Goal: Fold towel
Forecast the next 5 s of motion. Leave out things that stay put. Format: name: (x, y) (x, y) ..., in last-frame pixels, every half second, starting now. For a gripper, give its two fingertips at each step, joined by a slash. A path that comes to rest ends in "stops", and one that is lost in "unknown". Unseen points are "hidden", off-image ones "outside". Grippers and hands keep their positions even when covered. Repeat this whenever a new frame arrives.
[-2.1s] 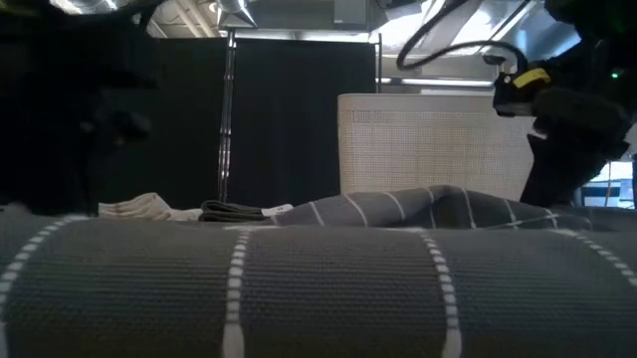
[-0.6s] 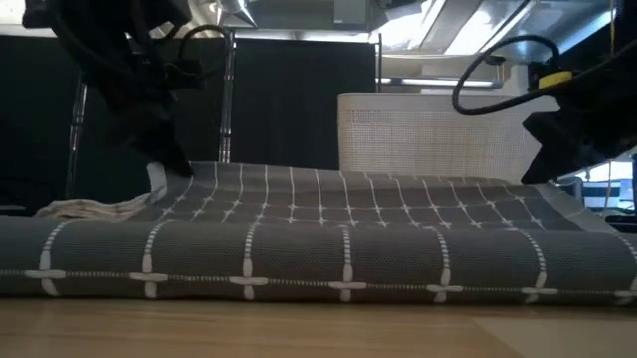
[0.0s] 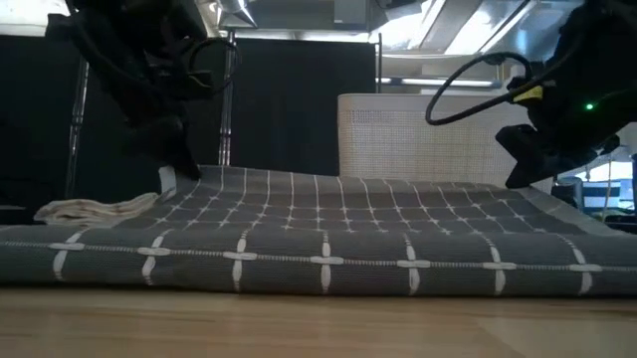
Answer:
grey checked towel: (333, 239) (323, 257) (323, 257) (318, 283) stops
left gripper: (196, 180)/(200, 178) (189, 169)/(197, 171) (121, 221)/(133, 221) (22, 244)/(37, 242) (113, 113)/(121, 111) (130, 185)/(139, 183) (116, 218)/(126, 217) (110, 228)/(122, 226) (110, 224)/(119, 222) (107, 210)/(124, 212) (125, 211)/(139, 211)
right gripper: (506, 185)/(511, 188) (520, 189)/(526, 194) (484, 214)/(490, 219) (546, 251)/(557, 254) (472, 162)/(479, 167) (377, 153)/(388, 168) (379, 206)/(385, 214) stops

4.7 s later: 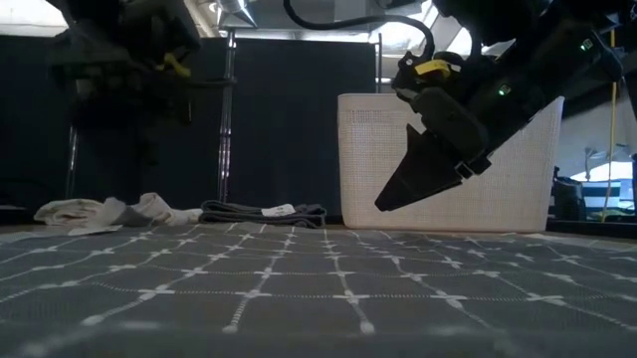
left gripper: (110, 203)/(131, 207) (135, 216)/(144, 214) (118, 220)/(128, 220) (105, 223)/(119, 224) (102, 221)/(117, 223) (113, 207)/(123, 207) (117, 181)/(125, 180) (114, 173)/(122, 172) stops
right gripper: (375, 204)/(381, 211) (375, 204)/(381, 211) (375, 205)/(381, 212) (375, 205)/(381, 212) (375, 205)/(381, 212) (414, 182)/(421, 188) (491, 187)/(500, 192) (524, 225)/(544, 229) (515, 223)/(536, 227) (520, 203)/(540, 210) (515, 199)/(539, 204)

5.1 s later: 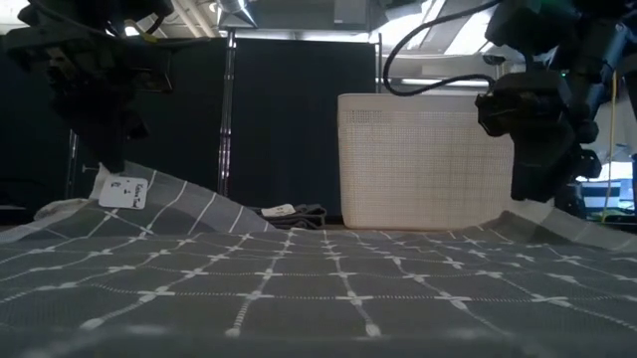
grey checked towel: (317, 275) (317, 274) (318, 272) (318, 271) (317, 262) (317, 252) (317, 249) (317, 260) (318, 270) (318, 277) (318, 278)
left gripper: (113, 173)/(121, 172) (114, 172)/(123, 171) (115, 170)/(124, 170) (116, 169)/(125, 169) (126, 174)/(133, 173) (138, 176)/(145, 174) (145, 172)/(154, 172) (113, 183)/(129, 184) (44, 224)/(67, 222) (8, 211)/(40, 211) (5, 221)/(51, 218)
right gripper: (514, 199)/(538, 203) (510, 193)/(529, 196) (506, 186)/(521, 190) (503, 180)/(512, 183) (487, 176)/(495, 181) (475, 182)/(481, 186) (472, 191)/(478, 194) (480, 204)/(490, 208) (490, 232)/(508, 236) (479, 210)/(492, 216) (457, 197)/(472, 205)

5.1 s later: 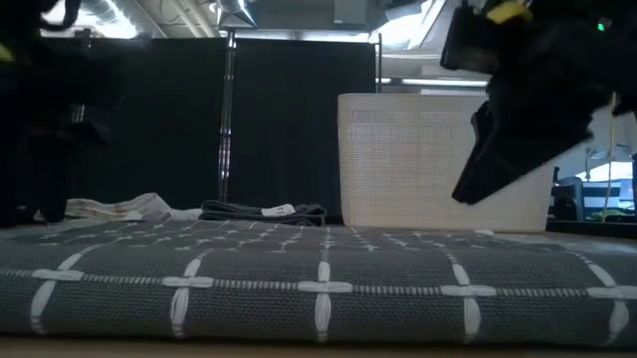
grey checked towel: (318, 278) (318, 278) (318, 278) (319, 278) (321, 277) (321, 277) (321, 277) (320, 273) (320, 267) (318, 252) (315, 179)
left gripper: (5, 226)/(54, 222) (4, 241)/(48, 233) (4, 241)/(46, 232) (4, 241)/(45, 231) (3, 241)/(44, 231) (1, 241)/(43, 233) (1, 241)/(38, 235) (5, 242)/(17, 239) (15, 240)/(27, 237) (43, 210)/(53, 208) (113, 114)/(121, 110)
right gripper: (453, 197)/(469, 205) (497, 204)/(525, 212) (542, 236)/(582, 241) (561, 249)/(605, 253) (556, 249)/(598, 253) (541, 249)/(579, 253) (538, 248)/(571, 252) (553, 248)/(567, 250) (547, 246)/(560, 247) (526, 219)/(536, 221) (496, 119)/(504, 123)

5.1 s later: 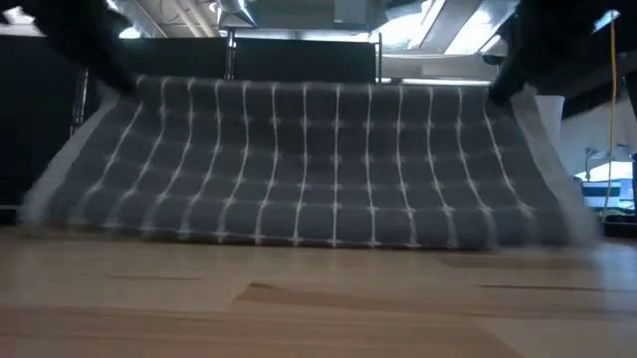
grey checked towel: (315, 165) (316, 139) (318, 96) (315, 99) (302, 207) (291, 229) (294, 236) (290, 235) (280, 235) (271, 234) (253, 232)
left gripper: (127, 94)/(134, 91) (132, 76)/(139, 71) (117, 71)/(124, 66) outside (74, 151)/(83, 149) (107, 126)/(119, 125) (215, 102)/(227, 99) (303, 151)/(312, 146) (308, 181)/(317, 175) (313, 212)/(322, 204) (309, 225)/(319, 219)
right gripper: (490, 98)/(498, 103) (485, 65)/(493, 70) (495, 55)/(503, 60) outside (516, 151)/(524, 156) (505, 150)/(513, 161) (512, 171)/(535, 185) (517, 220)/(558, 225) (490, 219)/(530, 225) (464, 217)/(502, 225) (430, 217)/(467, 225)

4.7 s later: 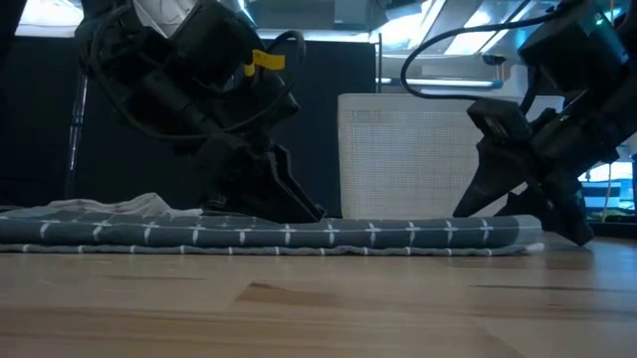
grey checked towel: (267, 234) (244, 232) (245, 232) (260, 228) (286, 218) (269, 209) (250, 204) (234, 204) (223, 206) (214, 207) (194, 211)
left gripper: (315, 225)/(324, 216) (305, 226)/(315, 221) (306, 212)/(316, 206) (309, 214)/(318, 209) (312, 234)/(320, 231) (264, 203)/(275, 200) (216, 180)/(229, 177) (217, 218)/(235, 214) (164, 209)/(181, 206) (104, 211)/(119, 209) (94, 226)/(110, 224)
right gripper: (453, 217)/(491, 225) (414, 218)/(451, 225) (426, 220)/(445, 225) (440, 205)/(449, 209) (433, 154)/(442, 158) (375, 118)/(384, 123) (324, 100)/(333, 106) (252, 90)/(261, 96) (227, 93)/(235, 100) (196, 99)/(205, 106) (127, 97)/(137, 105)

